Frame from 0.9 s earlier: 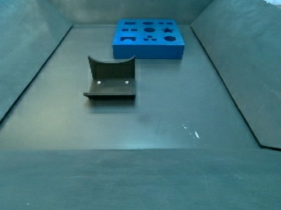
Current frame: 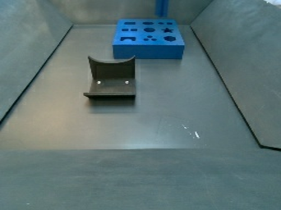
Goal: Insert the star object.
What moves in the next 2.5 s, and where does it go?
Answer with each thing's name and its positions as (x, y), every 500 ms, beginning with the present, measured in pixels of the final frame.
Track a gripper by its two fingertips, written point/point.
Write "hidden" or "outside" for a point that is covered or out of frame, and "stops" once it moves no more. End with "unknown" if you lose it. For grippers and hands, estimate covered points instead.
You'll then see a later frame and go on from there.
blue star peg: (162, 2) (171, 14) (170, 15) (170, 19) (171, 23) (171, 25)
robot gripper: outside (164, 8)/(179, 9) (162, 11)/(177, 11) (162, 15)/(177, 16) (163, 20)/(177, 20) (163, 22)/(177, 23)

